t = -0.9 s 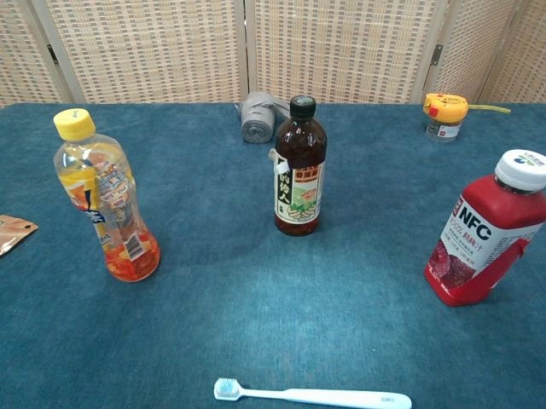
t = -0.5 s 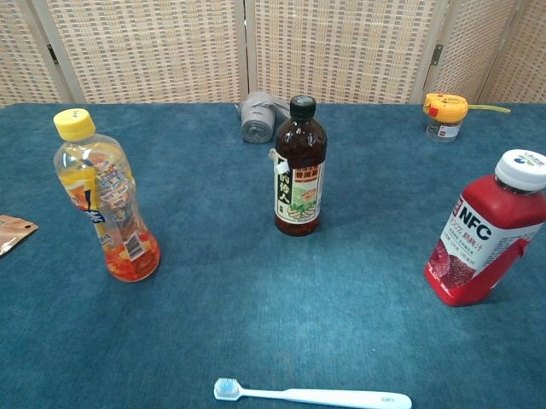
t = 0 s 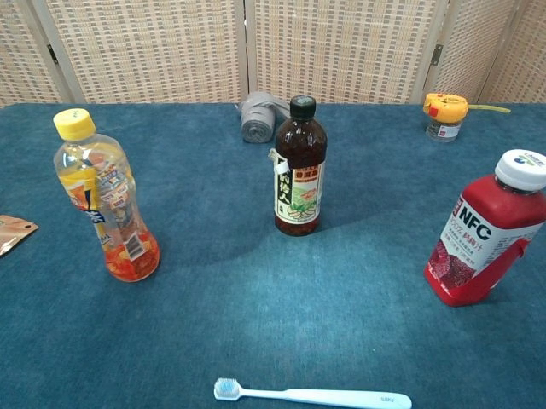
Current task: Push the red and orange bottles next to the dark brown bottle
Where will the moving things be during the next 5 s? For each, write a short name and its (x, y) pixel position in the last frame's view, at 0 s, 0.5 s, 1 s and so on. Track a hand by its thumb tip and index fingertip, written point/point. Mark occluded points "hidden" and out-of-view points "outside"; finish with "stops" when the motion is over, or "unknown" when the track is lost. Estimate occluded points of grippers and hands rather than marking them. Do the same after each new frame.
red NFC juice bottle with white cap: (486, 231) (486, 231) (482, 220) (471, 181) (444, 147) (428, 145) (412, 148) (405, 154) (401, 158) stops
right robot hand: outside (520, 253)/(469, 159) (492, 246)/(456, 177) (465, 210)/(443, 158) (435, 170)/(423, 125) (420, 164)/(411, 122) (404, 165)/(398, 124) (398, 172)/(394, 129) (398, 174)/(389, 113) (427, 161)/(401, 66) outside

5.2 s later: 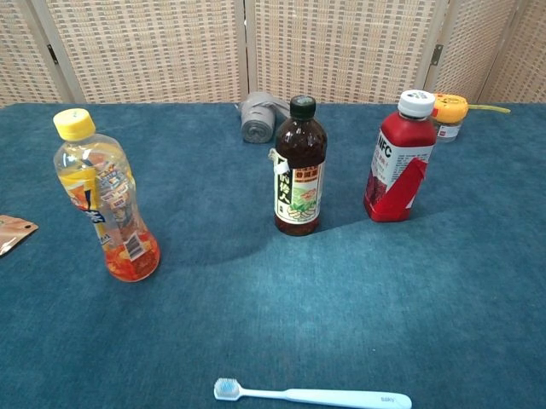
orange drink bottle with yellow cap: (106, 198) (106, 198) (106, 198) (106, 198) (108, 194) (113, 175) (157, 163) (166, 165) stops
left robot hand: outside outside (32, 245)/(64, 153) (84, 232)/(114, 156) (121, 216)/(138, 164) (138, 188)/(132, 145) (182, 176)/(172, 134) (191, 179)/(182, 137) (191, 182)/(184, 139) (156, 186)/(154, 128) (96, 191)/(104, 109)

